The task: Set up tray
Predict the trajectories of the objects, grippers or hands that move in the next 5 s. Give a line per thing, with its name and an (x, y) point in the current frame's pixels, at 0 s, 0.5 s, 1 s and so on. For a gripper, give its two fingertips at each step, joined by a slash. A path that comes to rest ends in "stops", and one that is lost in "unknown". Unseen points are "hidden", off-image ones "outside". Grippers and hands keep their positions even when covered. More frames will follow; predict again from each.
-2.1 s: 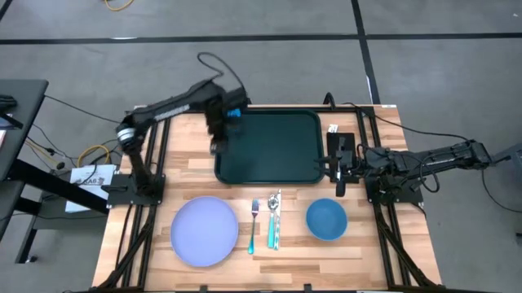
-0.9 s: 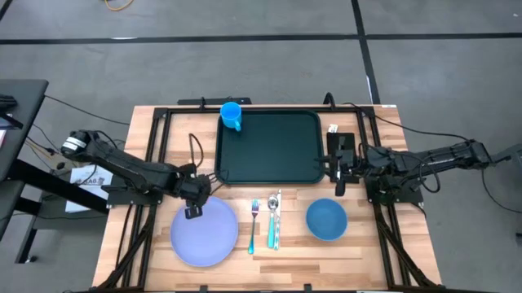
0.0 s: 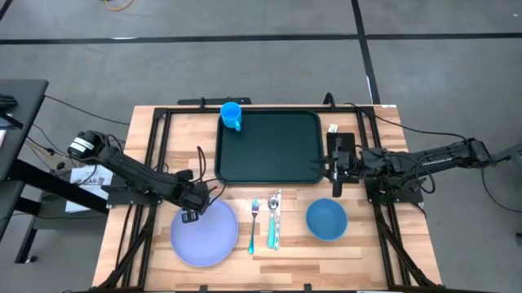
lavender plate: (204, 231) (204, 231) (204, 231) (207, 231) (209, 232) (212, 232) (240, 192) (248, 174) (251, 164) (253, 154) (253, 150)
robot's left gripper: (195, 195)/(195, 201) (194, 197)/(195, 203) (194, 197)/(195, 202) (194, 201)/(194, 201) (193, 208)/(193, 208) (206, 196)/(206, 196) (223, 167)/(223, 167) (222, 146)/(222, 146) (229, 152)/(229, 152) (229, 139)/(229, 139) (228, 136)/(228, 136)
robot's right gripper: (310, 168)/(310, 162) (313, 187)/(311, 180) stops

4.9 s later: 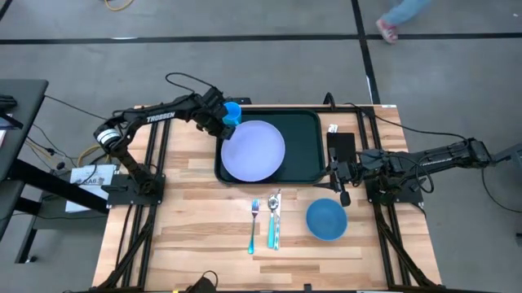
robot's left gripper: (229, 137)/(229, 137) (227, 134)/(227, 134) (225, 136)/(225, 136) (226, 135)/(226, 135) (226, 139)/(226, 139) (227, 142)/(227, 142) (228, 140)/(228, 140) (228, 141)/(230, 141) (228, 139)/(232, 141) (229, 130)/(232, 133) (224, 165)/(225, 173)
robot's right gripper: (312, 185)/(311, 179) (312, 185)/(311, 179) (312, 185)/(311, 179) (312, 185)/(311, 179) (312, 185)/(311, 179) (312, 185)/(311, 179) (312, 185)/(311, 179) (312, 185)/(311, 179) (312, 186)/(311, 179) (312, 186)/(311, 179) (310, 174)/(310, 168)

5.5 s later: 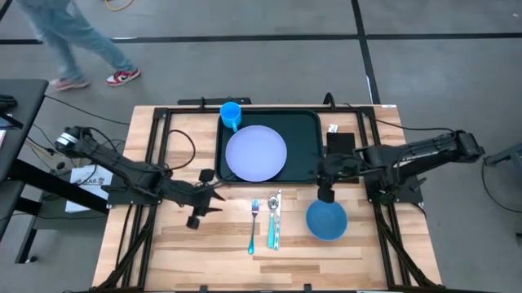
robot's left gripper: (225, 201)/(223, 209) (219, 177)/(218, 186) (204, 161)/(205, 170) (203, 167)/(203, 175) stops
robot's right gripper: (308, 180)/(308, 175) (331, 195)/(332, 189) (329, 206)/(331, 201) (330, 209)/(332, 204) (330, 208)/(332, 203) (331, 212)/(333, 207) (326, 210)/(328, 205) (328, 201)/(330, 196) stops

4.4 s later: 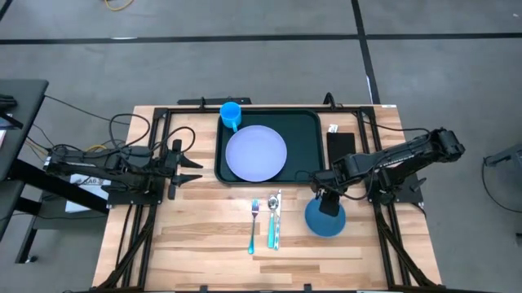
blue bowl: (325, 216) (325, 216) (323, 214) (311, 199) (286, 158) (268, 147) (262, 146) (257, 145) stops
robot's right gripper: (326, 200)/(327, 195) (329, 201)/(330, 196) (328, 200)/(329, 199) (313, 184)/(313, 184) (287, 144)/(287, 144) (269, 131)/(269, 131) (266, 135)/(266, 135) (263, 134)/(263, 134) (261, 136)/(261, 136) stops

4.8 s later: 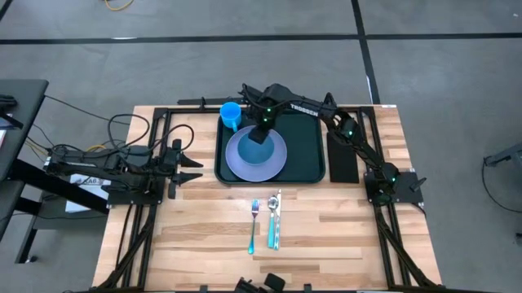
robot's left gripper: (203, 167)/(203, 175) (203, 167)/(203, 175) (203, 167)/(203, 175) (204, 174)/(203, 182) (212, 177)/(211, 184) (212, 179)/(211, 186) (212, 179)/(211, 186) (212, 179)/(211, 186) stops
robot's right gripper: (260, 137)/(262, 133) (259, 136)/(263, 129) (280, 128)/(282, 120) (312, 156)/(314, 148) (342, 183)/(344, 175) (344, 183)/(345, 175) (345, 189)/(345, 181) (343, 187)/(343, 180) (340, 192)/(341, 185) (332, 185)/(334, 177) (336, 189)/(337, 182)

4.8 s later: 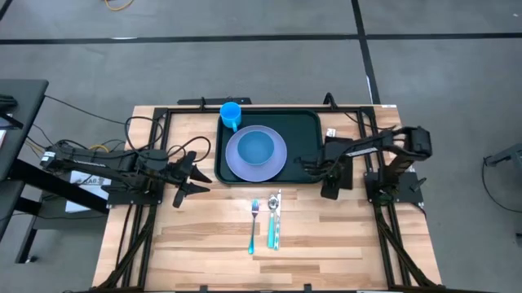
black folded napkin: (338, 163) (339, 167) (340, 170) (336, 171) (313, 153) (300, 132) (299, 126) (297, 138) (300, 148) stops
robot's right gripper: (334, 187)/(336, 179) (331, 187)/(332, 182) (337, 191)/(337, 191) (341, 186)/(341, 186) (313, 144)/(313, 144) (315, 116)/(315, 116) (317, 94)/(317, 94) (315, 135)/(315, 135) (309, 164)/(309, 164) (301, 160)/(301, 160) (310, 143)/(310, 143)

